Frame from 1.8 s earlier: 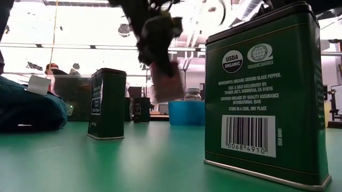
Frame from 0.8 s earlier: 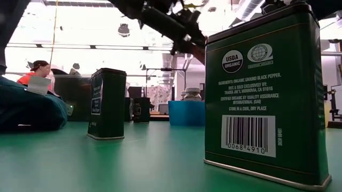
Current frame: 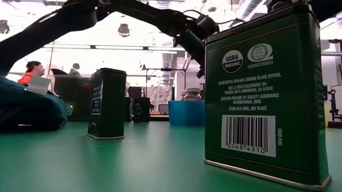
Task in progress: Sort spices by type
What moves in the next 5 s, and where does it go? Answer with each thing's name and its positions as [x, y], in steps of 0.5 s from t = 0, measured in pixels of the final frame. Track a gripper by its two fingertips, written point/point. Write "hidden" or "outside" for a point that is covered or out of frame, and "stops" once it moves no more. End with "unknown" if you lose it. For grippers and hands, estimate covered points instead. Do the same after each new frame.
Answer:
robot's left gripper: [227, 84]/[233, 81] [224, 90]/[229, 89] [222, 94]/[227, 93] [225, 92]/[231, 92] [216, 74]/[220, 71] [221, 53]/[222, 52] [227, 45]/[224, 43] [225, 75]/[206, 80] [245, 63]/[217, 68] [264, 58]/[236, 62] [264, 74]/[238, 80]
robot's right gripper: [248, 50]/[251, 56] [248, 47]/[251, 54] [248, 47]/[251, 54] [248, 47]/[251, 54] [251, 51]/[253, 57] [260, 63]/[262, 68] [259, 63]/[263, 68] [257, 66]/[261, 70] [252, 68]/[255, 72] [247, 62]/[250, 66] [247, 62]/[250, 66]

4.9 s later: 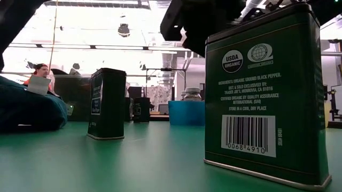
robot's left gripper: [266, 72]/[239, 78] [259, 93]/[234, 98] [247, 104]/[229, 110] [240, 90]/[230, 95] [233, 69]/[230, 72] [228, 72]/[227, 73] [222, 69]/[225, 70] [213, 82]/[219, 80] [213, 88]/[219, 87] [219, 94]/[225, 93] [218, 95]/[224, 94]
robot's right gripper: [247, 62]/[250, 66] [247, 62]/[251, 66] [248, 62]/[251, 67] [256, 56]/[259, 62] [262, 57]/[266, 63] [265, 61]/[274, 62] [267, 61]/[277, 62] [264, 58]/[274, 59] [261, 53]/[269, 54] stops

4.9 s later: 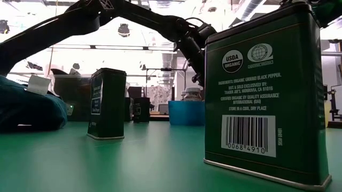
robot's left gripper: [219, 94]/[225, 94] [216, 96]/[222, 96] [215, 95]/[223, 96] [214, 62]/[221, 61] [209, 17]/[211, 14] [179, 36]/[175, 35] [174, 51]/[165, 51] [194, 35]/[184, 35] [183, 60]/[173, 66] [169, 23]/[165, 21] [161, 19]/[156, 16]

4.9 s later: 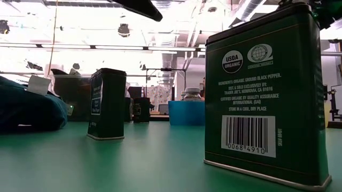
robot's left gripper: [161, 18]/[156, 14] [160, 20]/[157, 16] [158, 15]/[147, 11] [132, 31]/[110, 17] [122, 66]/[91, 59] [118, 81]/[85, 79] [121, 89]/[97, 90] [167, 79]/[161, 78] [207, 39]/[208, 36] [229, 47]/[232, 45] [248, 65]/[252, 62]
robot's right gripper: [260, 57]/[267, 59] [260, 57]/[267, 59] [260, 57]/[267, 59] [260, 57]/[267, 58] [259, 57]/[266, 58] [259, 56]/[266, 58] [259, 56]/[266, 58] [259, 56]/[266, 57] [259, 56]/[265, 58] [256, 43]/[259, 48] [266, 2]/[264, 13]

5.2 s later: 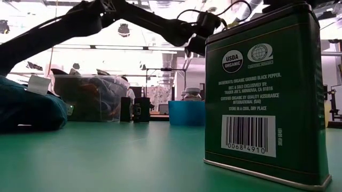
robot's left gripper: [254, 67]/[258, 64] [254, 74]/[259, 72] [242, 55]/[243, 54] [238, 60]/[239, 60] [237, 61]/[238, 61] [237, 61]/[238, 61] [228, 48]/[231, 48] [229, 48]/[231, 43] [246, 44]/[251, 37] [254, 39]/[258, 28] [258, 24]/[263, 14]
robot's right gripper: [266, 4]/[264, 14] [264, 12]/[264, 20] [264, 45]/[268, 46] [248, 61]/[251, 60] [238, 66]/[241, 66] [236, 71]/[237, 71] [239, 72]/[241, 71] [258, 55]/[260, 57] [266, 29]/[266, 33] [264, 19]/[264, 24] [267, 8]/[265, 14]

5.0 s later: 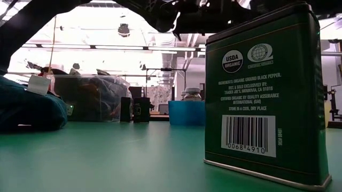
robot's left gripper: [258, 24]/[263, 14] [259, 22]/[262, 16] [256, 31]/[258, 27] [251, 48]/[253, 45] [249, 54]/[250, 52] [249, 54]/[250, 52] [249, 54]/[250, 52] [244, 58]/[247, 55] [234, 57]/[239, 52] [220, 53]/[224, 49] [204, 37]/[215, 37]
robot's right gripper: [267, 8]/[265, 14] [263, 6]/[261, 12] [260, 15]/[259, 21] [260, 15]/[259, 25] [248, 27]/[248, 36] [237, 32]/[238, 40] [236, 38]/[237, 42] [239, 42]/[239, 45] [242, 49]/[243, 52] [257, 77]/[263, 78] [258, 93]/[265, 95]

